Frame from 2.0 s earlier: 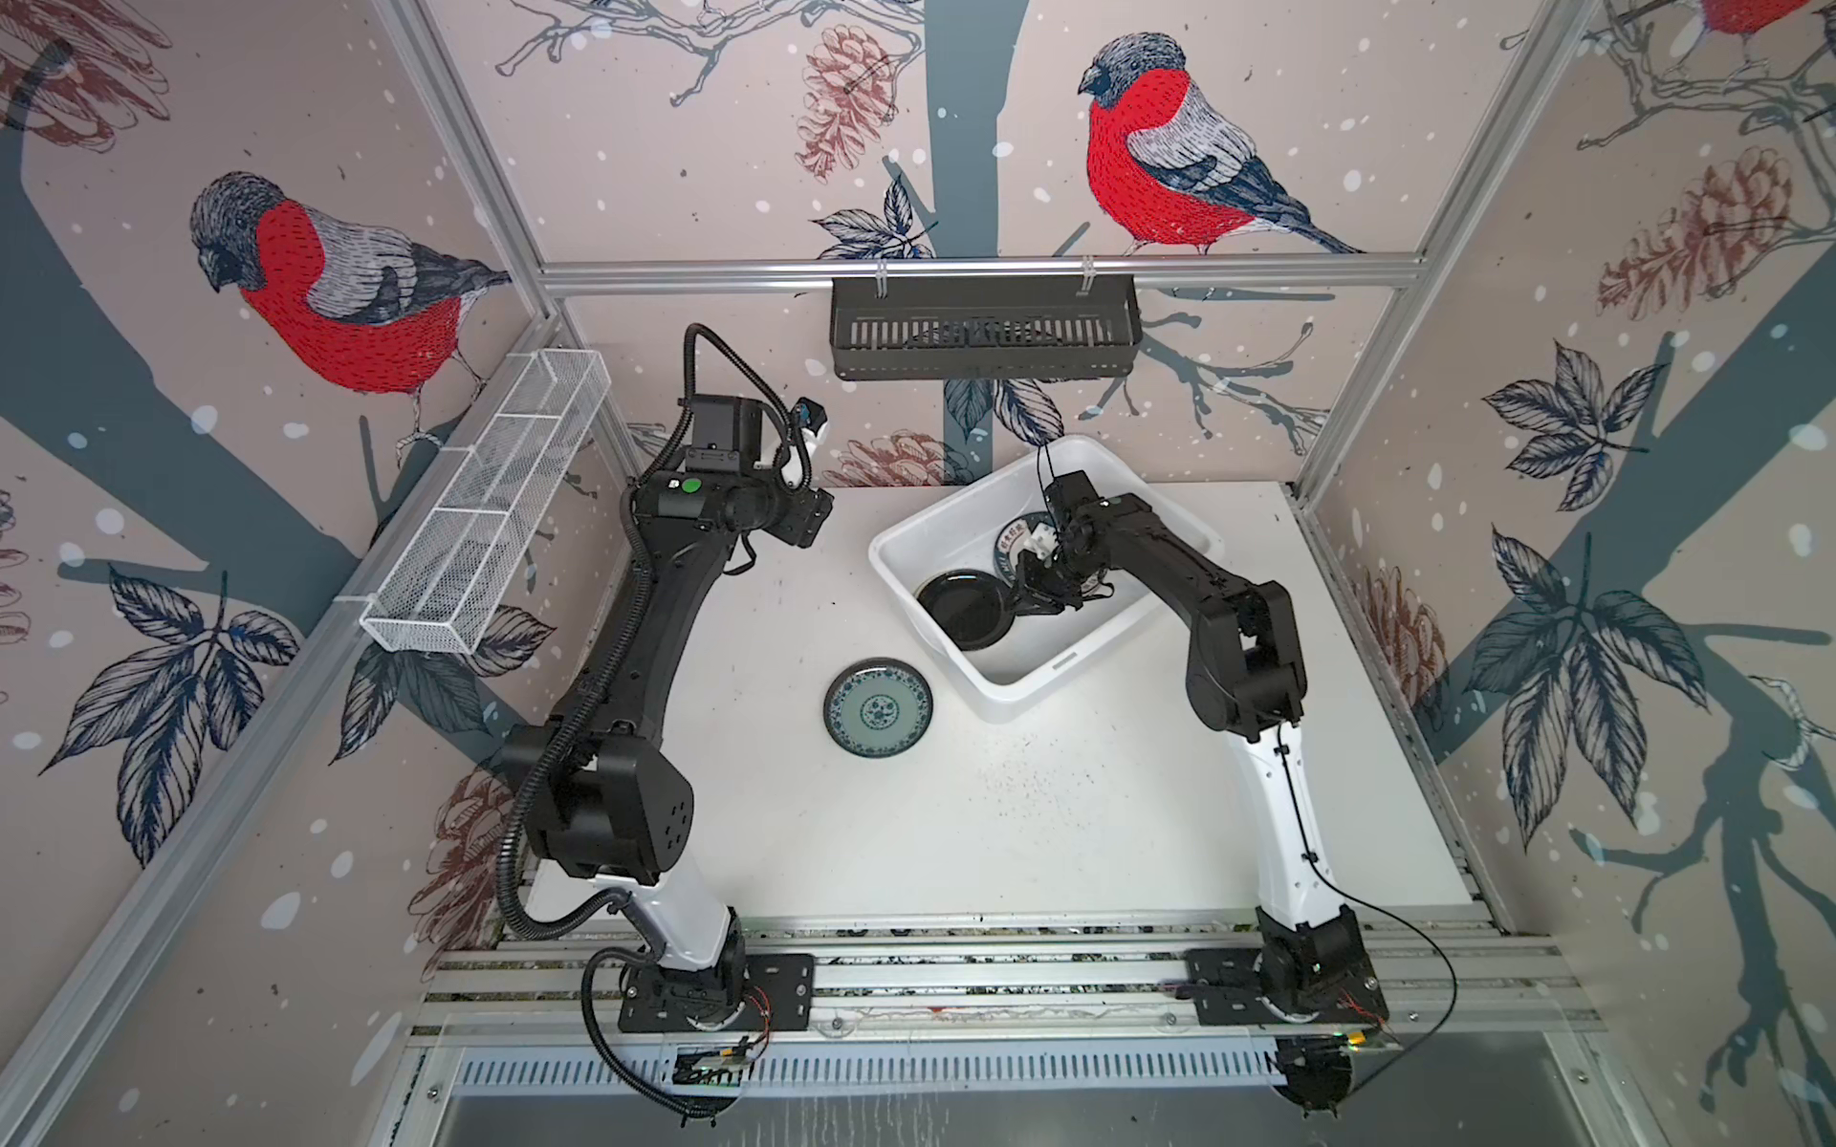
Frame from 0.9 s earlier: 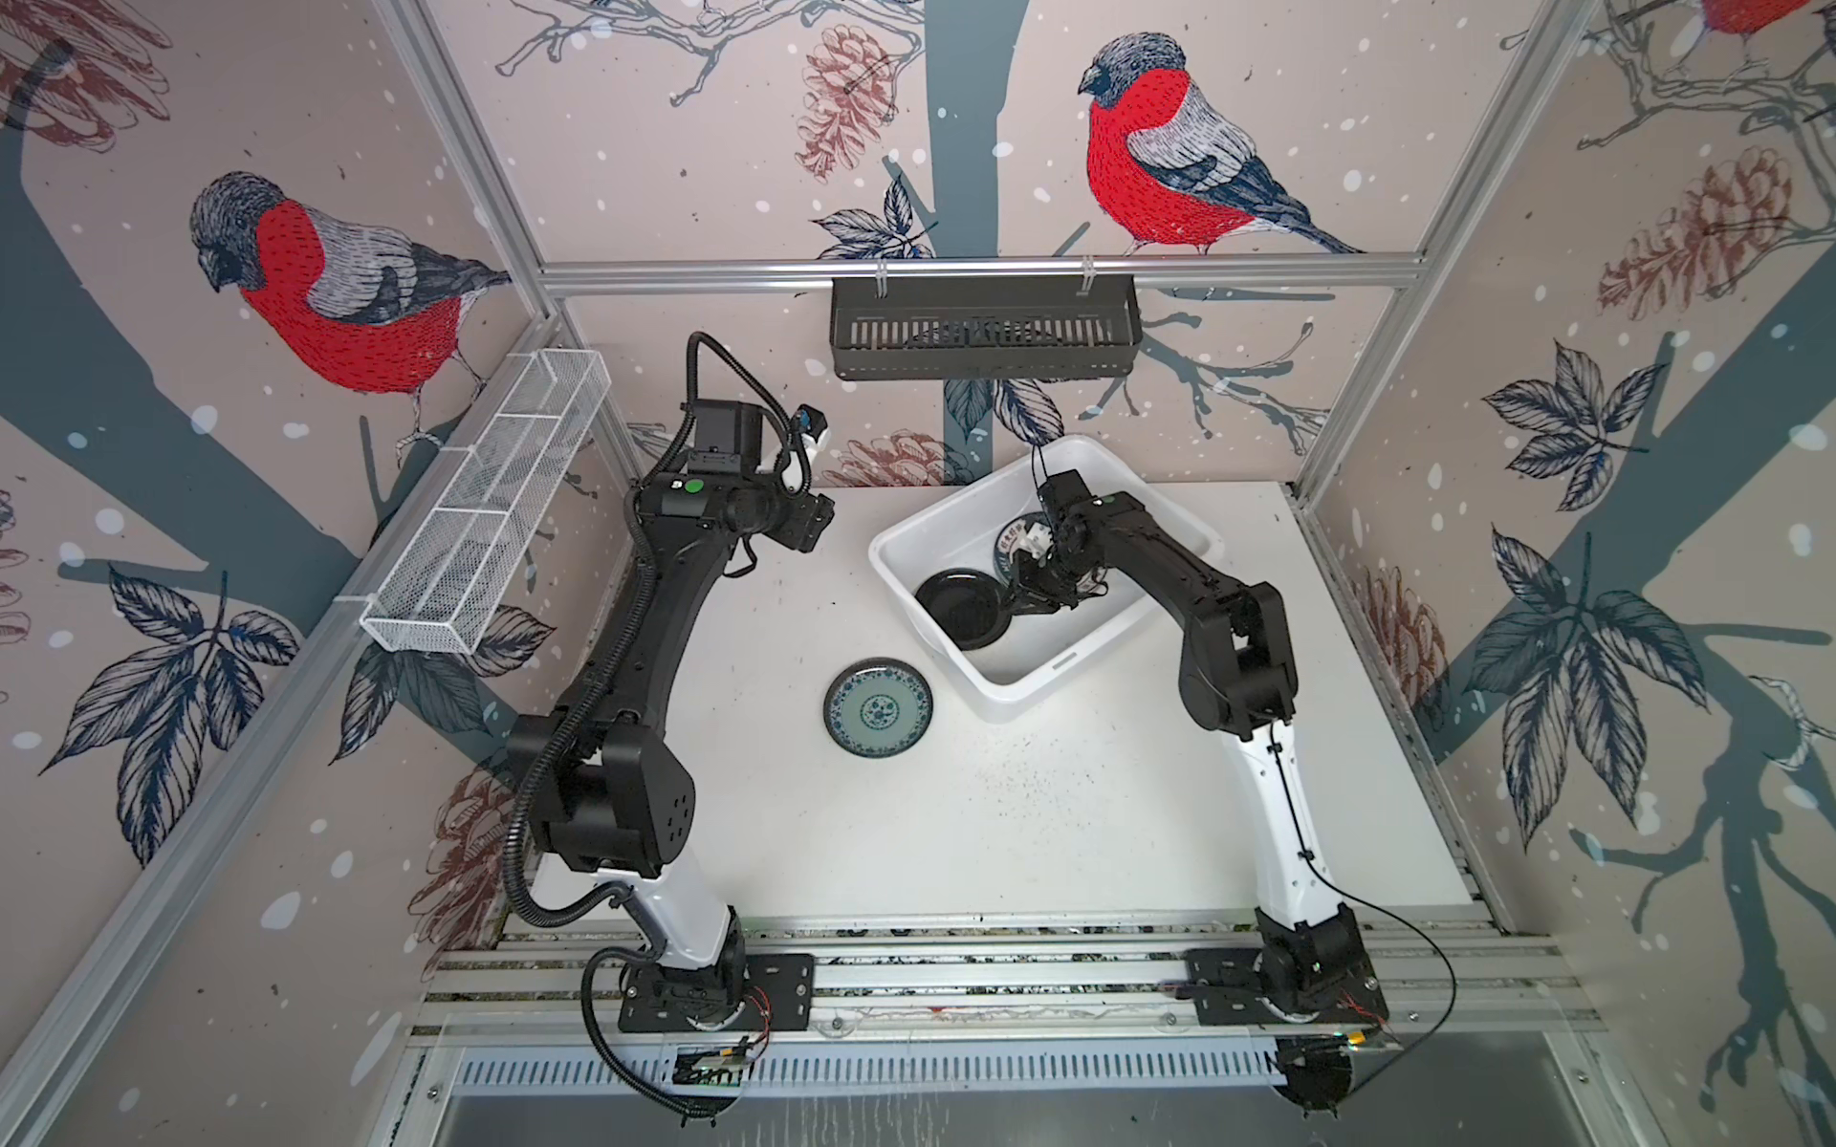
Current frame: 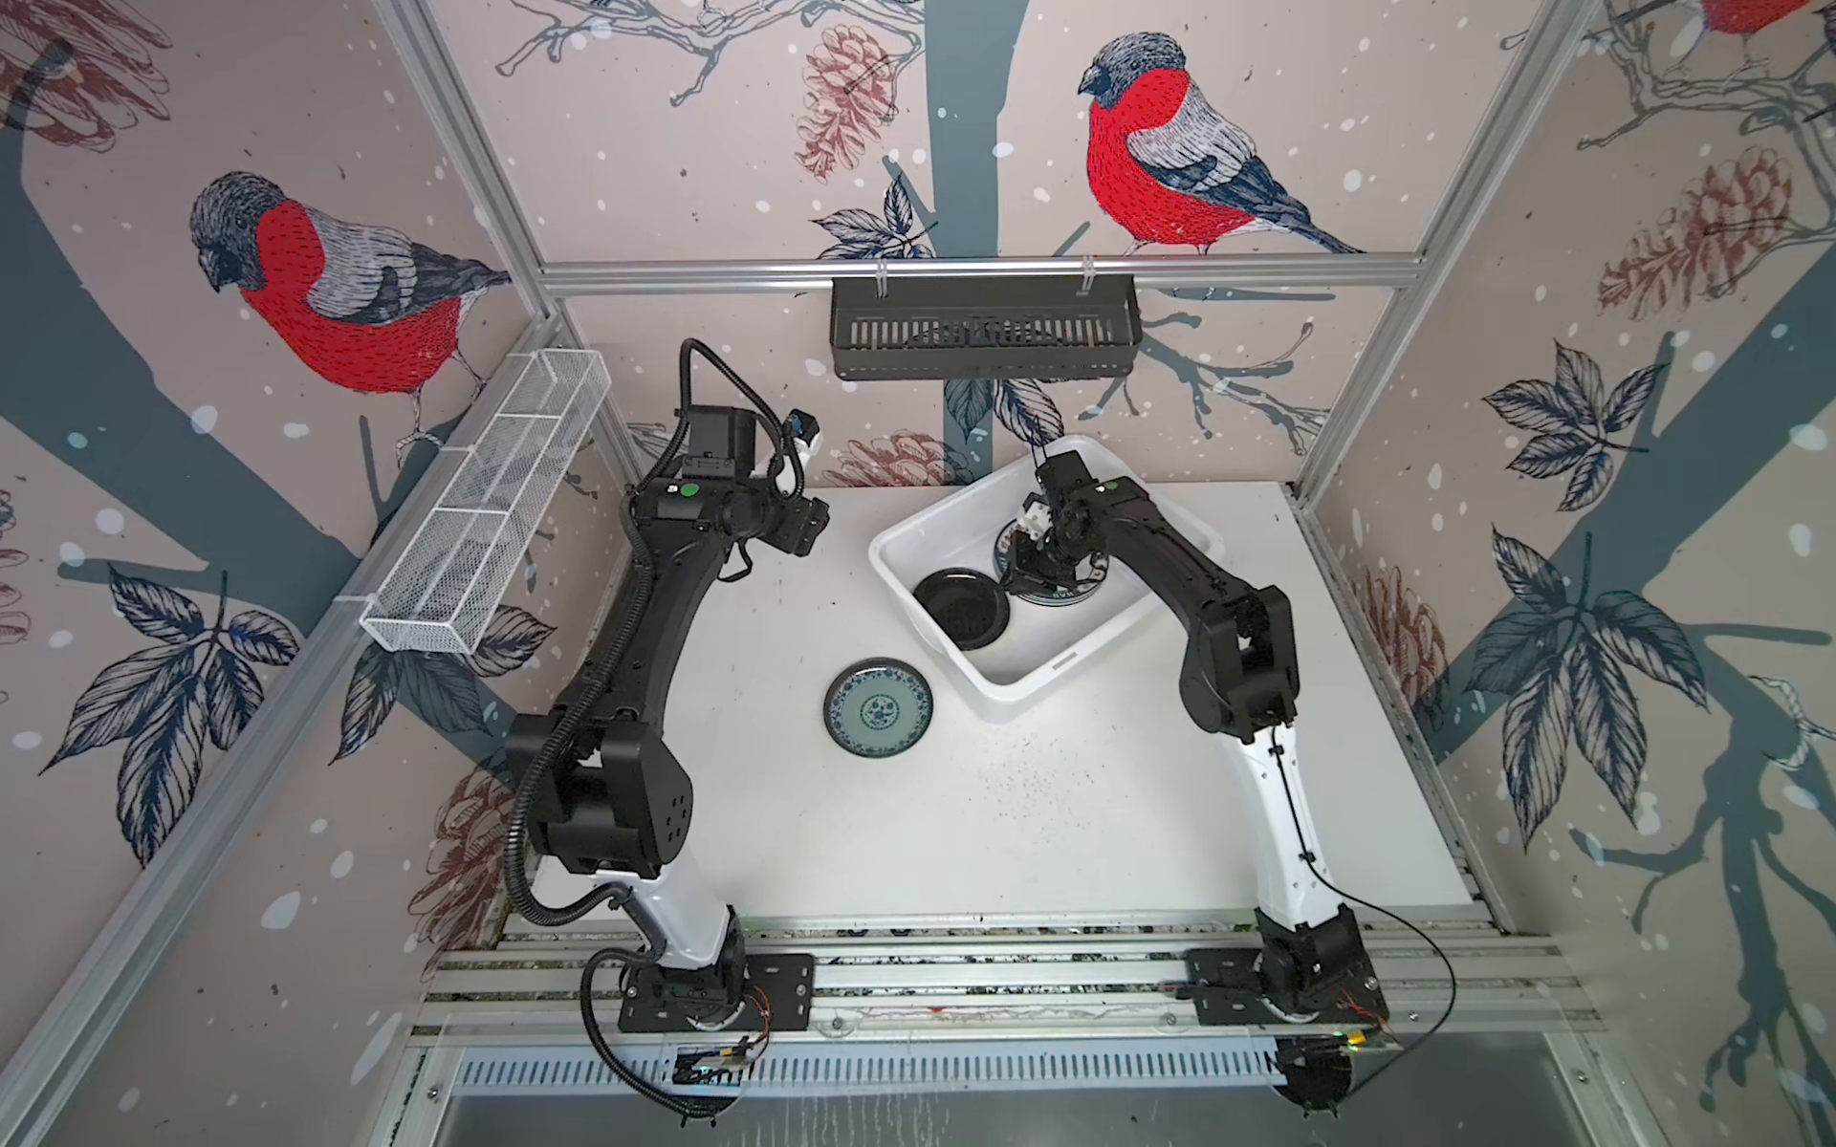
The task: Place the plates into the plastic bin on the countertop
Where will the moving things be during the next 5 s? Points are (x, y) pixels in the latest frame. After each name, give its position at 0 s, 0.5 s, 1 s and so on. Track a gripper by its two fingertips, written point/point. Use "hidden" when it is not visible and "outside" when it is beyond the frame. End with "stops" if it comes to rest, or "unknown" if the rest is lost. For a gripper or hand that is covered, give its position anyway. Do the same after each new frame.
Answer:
robot's left gripper: (778, 497)/(824, 520) (772, 500)/(819, 521) (769, 504)/(817, 525) (768, 511)/(815, 532) (763, 513)/(816, 534) (784, 554)/(829, 570) (779, 633)/(818, 637) (792, 685)/(828, 687) (813, 705)/(845, 708) (824, 701)/(850, 703) (834, 697)/(850, 698)
robot's right gripper: (998, 588)/(1007, 590) (955, 600)/(964, 603) (949, 608)/(958, 611) (955, 608)/(965, 611) (970, 532)/(981, 536) (1010, 516)/(1022, 520) (1036, 557)/(1048, 560) (1058, 607)/(1071, 610) (1064, 626)/(1077, 630) stops

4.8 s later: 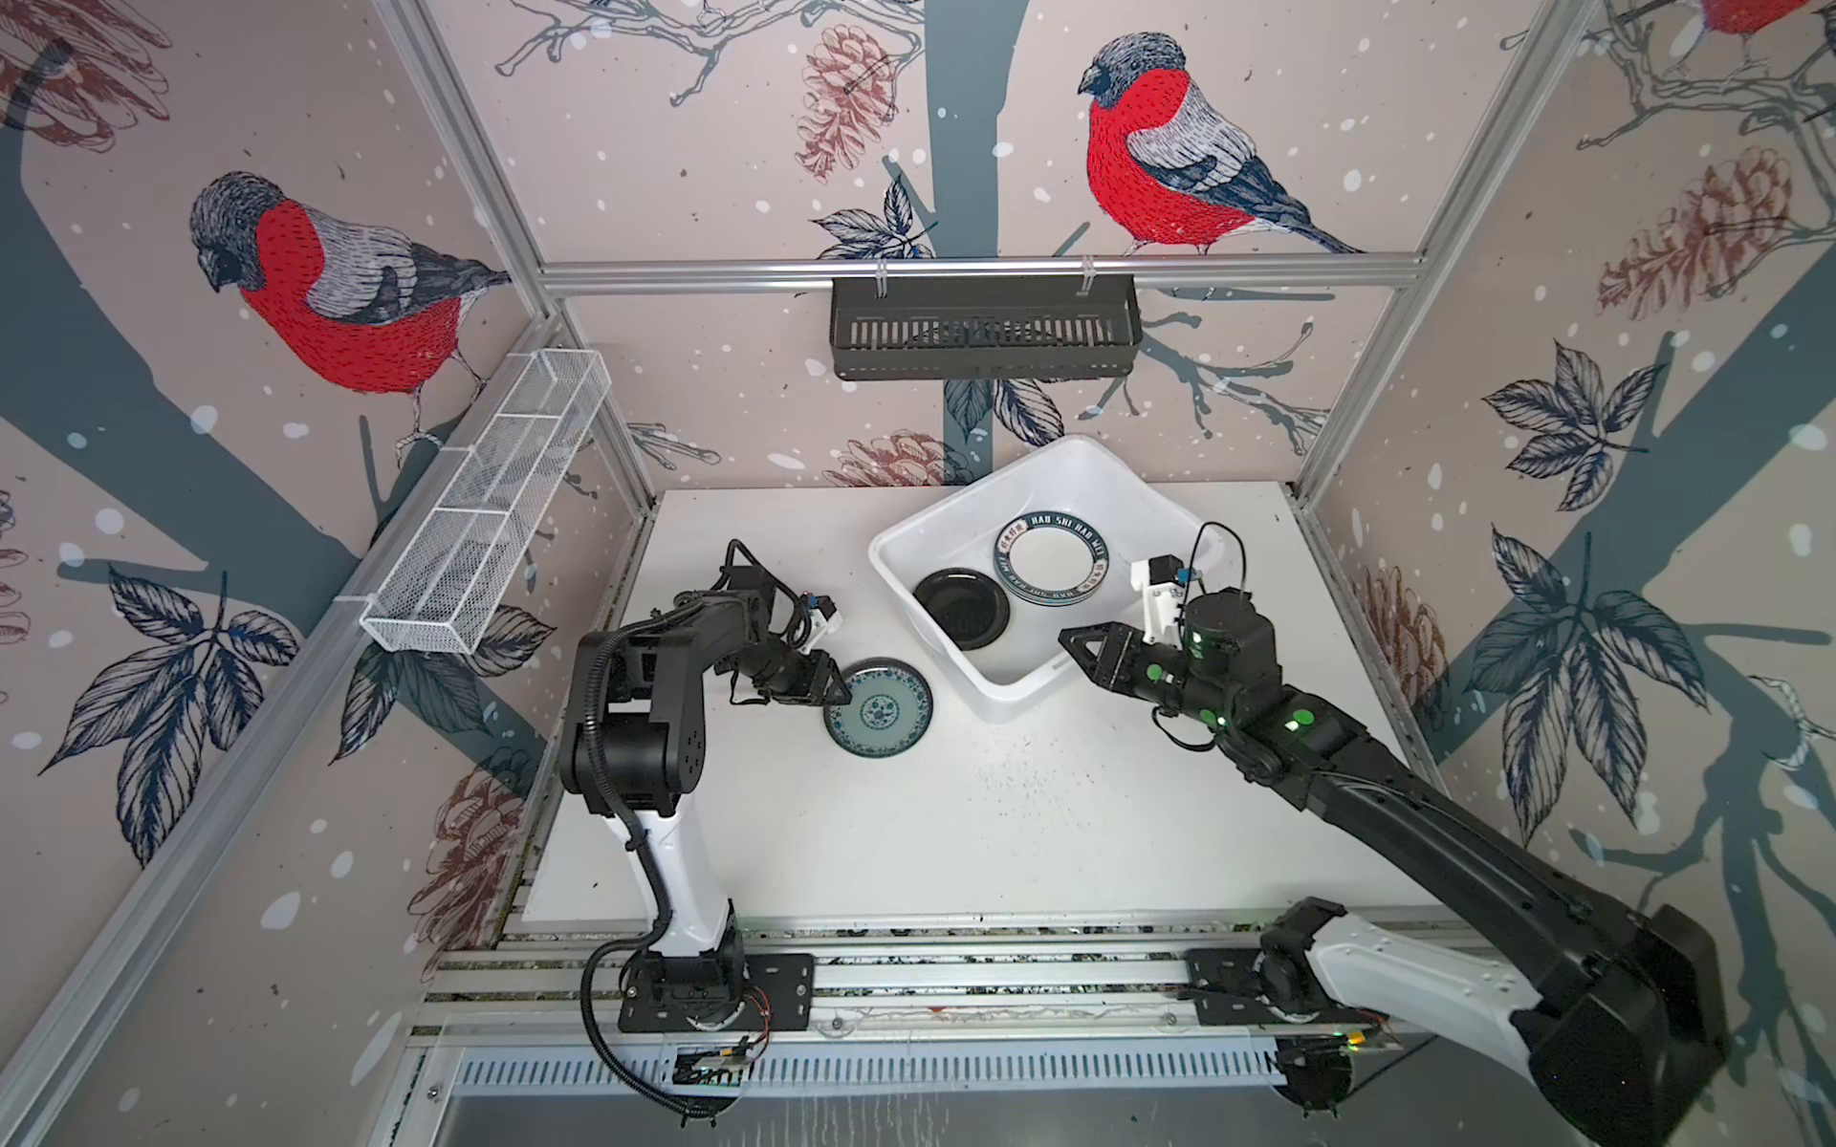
teal patterned plate: (878, 705) (884, 707) (883, 712) (865, 693) (847, 670) (841, 657) (854, 657) (860, 665) (890, 640) (972, 564) (1003, 535)
robot's left gripper: (832, 699)/(850, 700) (838, 699)/(847, 700) (842, 699)/(845, 699) (822, 674)/(825, 674) (801, 639)/(804, 640) (795, 623)/(798, 624) (806, 619)/(809, 621) (817, 627)/(820, 630) (807, 617)/(831, 634) (785, 567)/(820, 588) (742, 545)/(789, 565)
robot's right gripper: (1062, 634)/(1075, 638) (1058, 637)/(1070, 641) (1057, 638)/(1069, 643) (1052, 634)/(1067, 640) (999, 616)/(1018, 617) (933, 637)/(956, 632) (906, 655)/(927, 648) (912, 657)/(916, 656) (928, 642)/(930, 642) (1028, 563)/(1030, 563) (1048, 541)/(1050, 542)

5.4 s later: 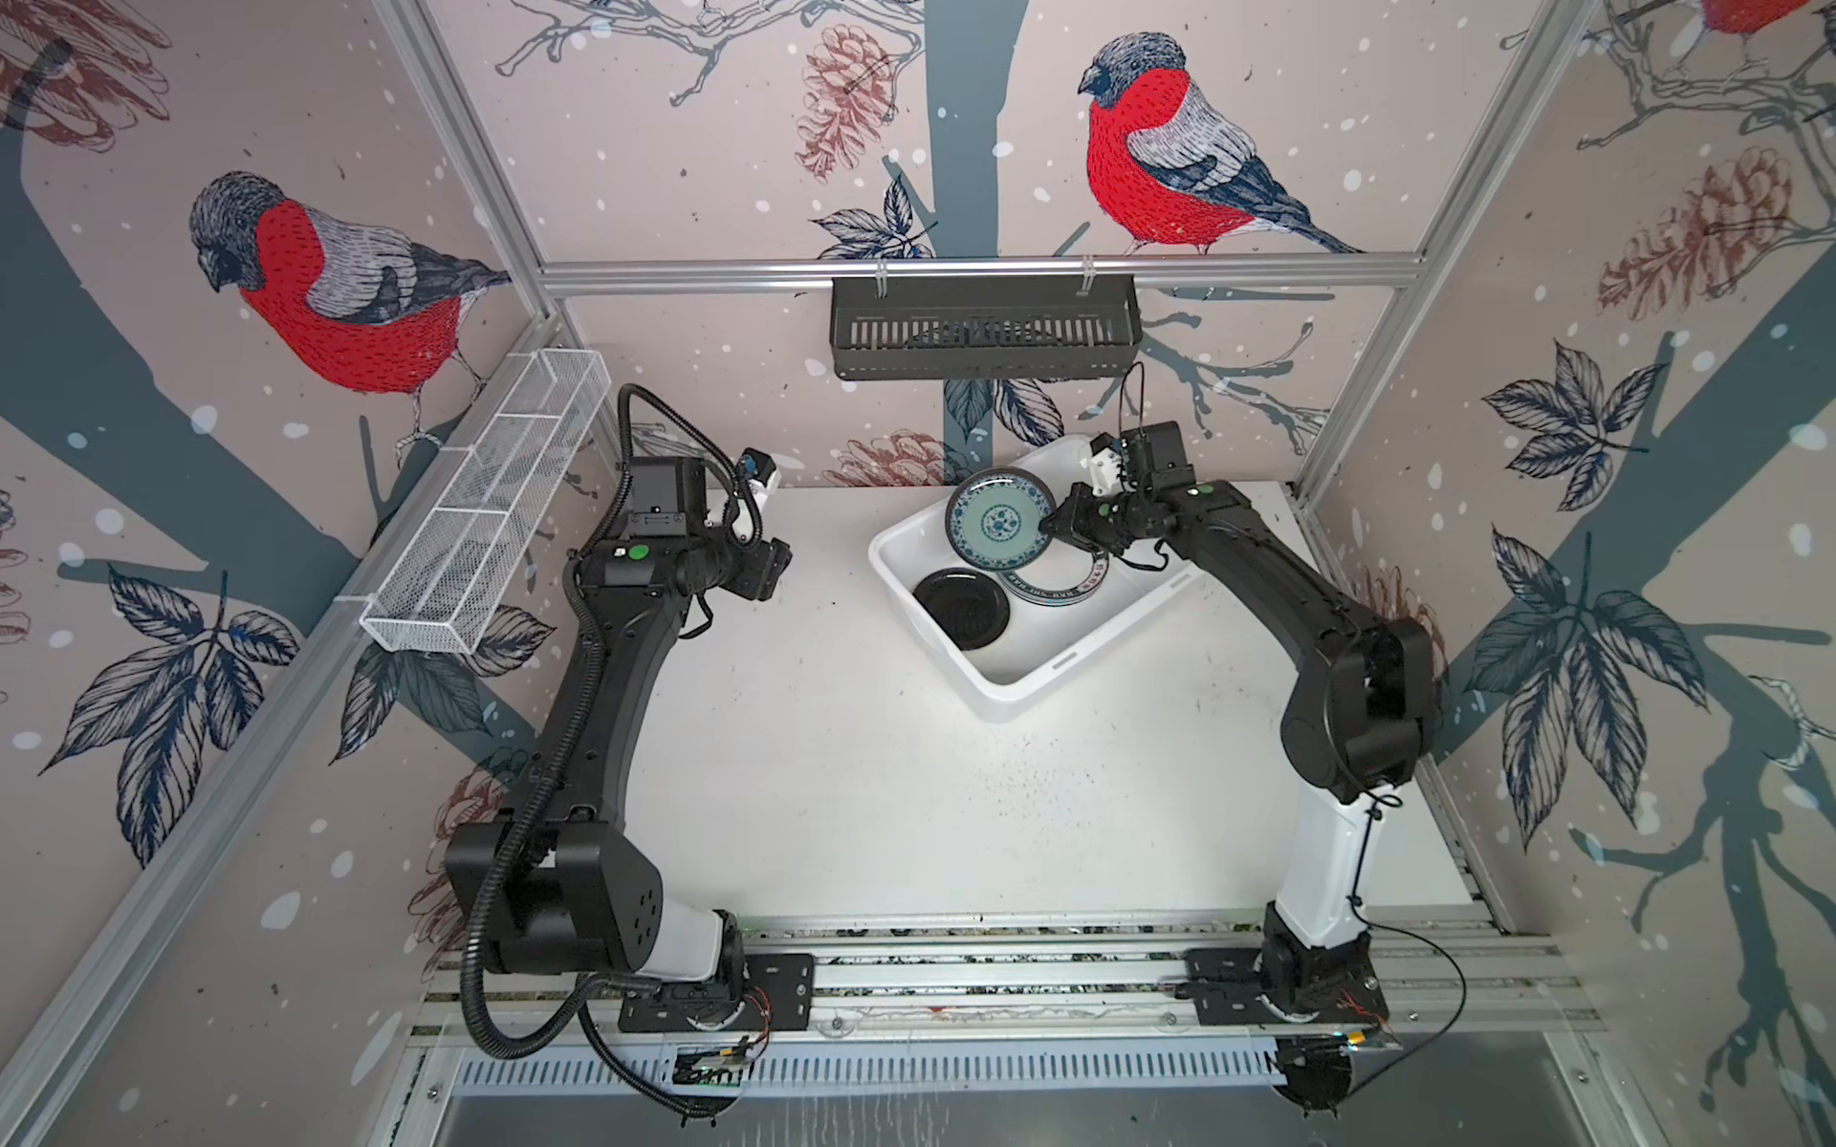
teal patterned plate: (998, 519) (986, 563) (973, 593) (974, 603) stops
robot's left gripper: (740, 537)/(787, 558) (744, 531)/(790, 551) (749, 536)/(794, 555) (752, 537)/(797, 555) (752, 536)/(797, 555) (753, 538)/(797, 557) (755, 544)/(799, 562) (752, 546)/(796, 564) (754, 547)/(800, 566) (750, 547)/(800, 565) (684, 542)/(749, 568)
robot's right gripper: (1040, 526)/(1042, 527) (1023, 561)/(1025, 562) (1007, 589)/(1010, 590) (1003, 598)/(1009, 600) (1002, 605)/(1010, 608) (1001, 609)/(1012, 613) (1000, 612)/(1012, 616) (992, 611)/(1004, 615) (997, 602)/(1010, 606) (997, 564)/(1011, 567) (1012, 554)/(1031, 556)

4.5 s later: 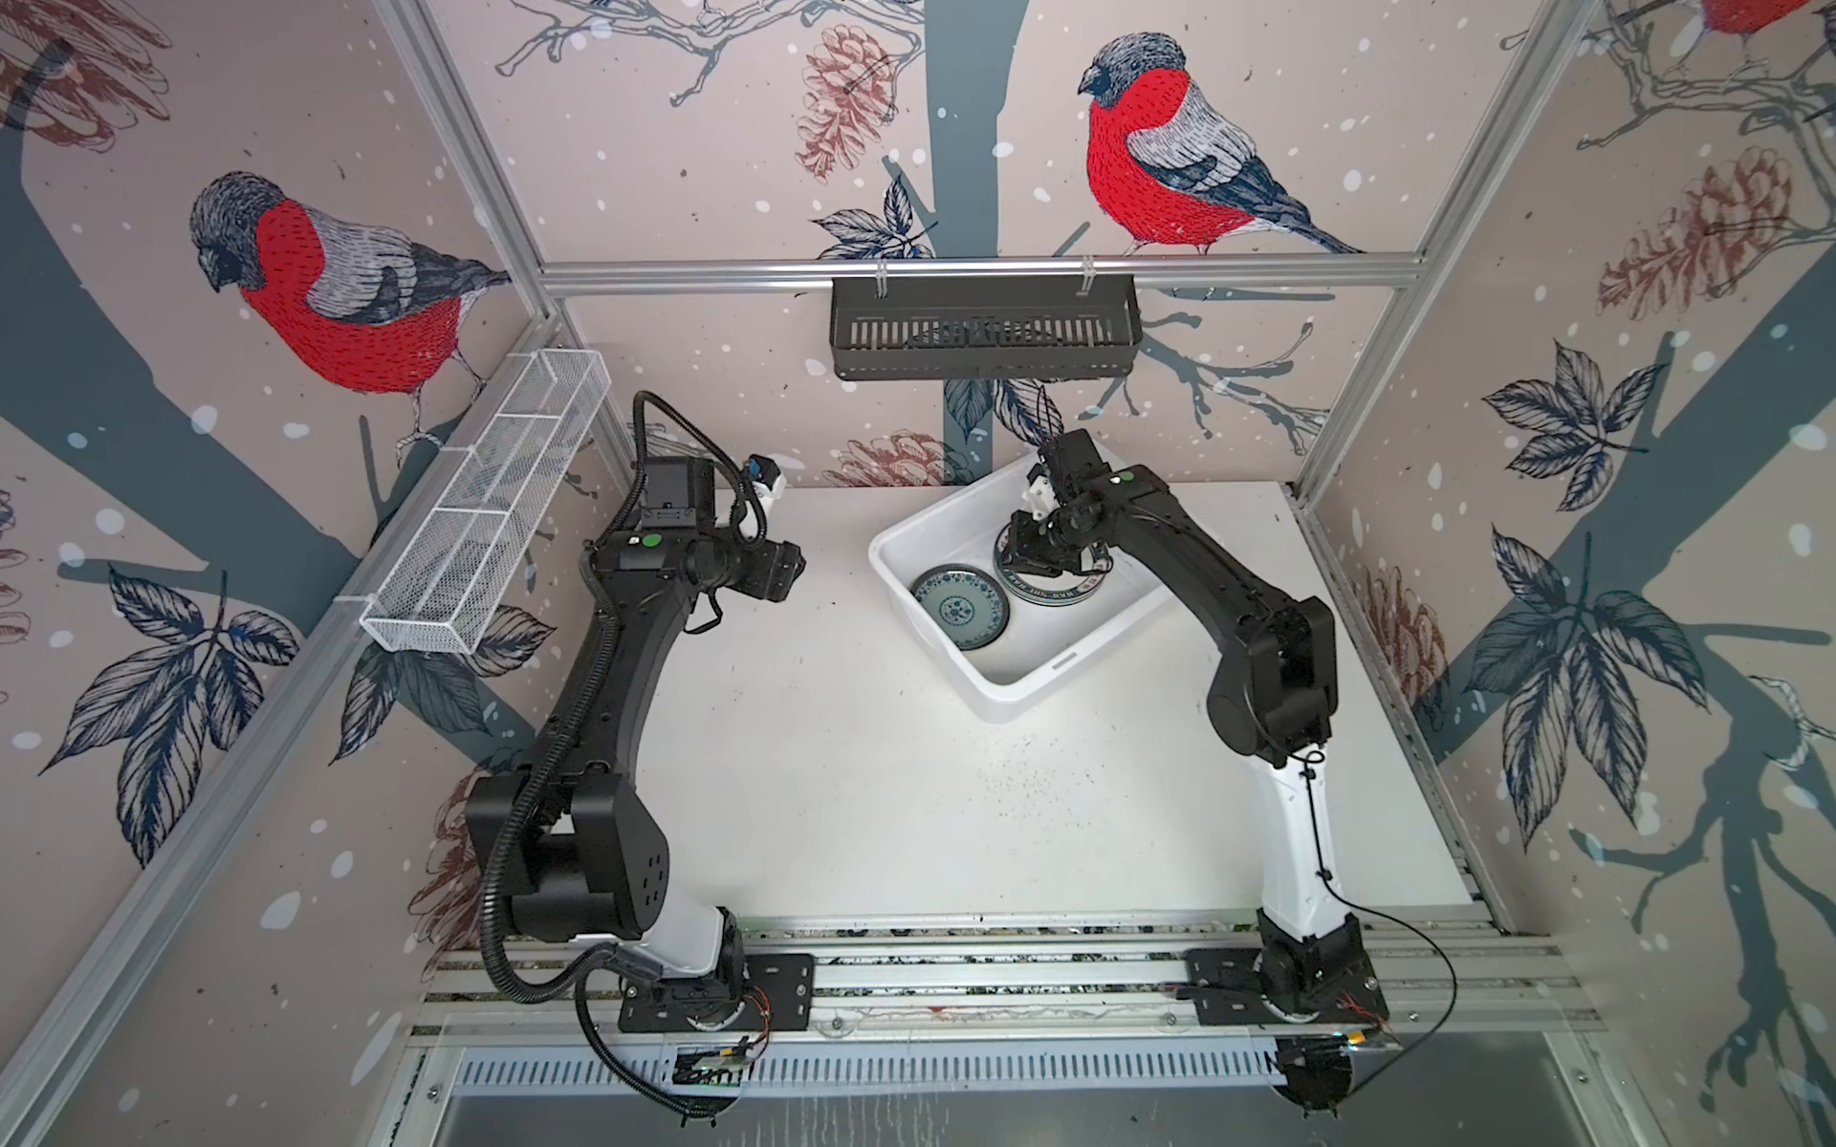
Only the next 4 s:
robot's left gripper: (750, 547)/(800, 565) (684, 542)/(749, 568) (676, 535)/(752, 556) (694, 565)/(769, 564) (703, 629)/(776, 621) (712, 685)/(782, 679) (696, 665)/(769, 657) (693, 658)/(766, 649) (705, 642)/(777, 636)
robot's right gripper: (997, 564)/(1011, 567) (1012, 554)/(1031, 556) (999, 540)/(1023, 541) (1073, 524)/(1119, 530) (1170, 563)/(1241, 577) (1241, 652)/(1317, 676) (1257, 651)/(1331, 678) (1249, 639)/(1321, 660) (1227, 633)/(1299, 649)

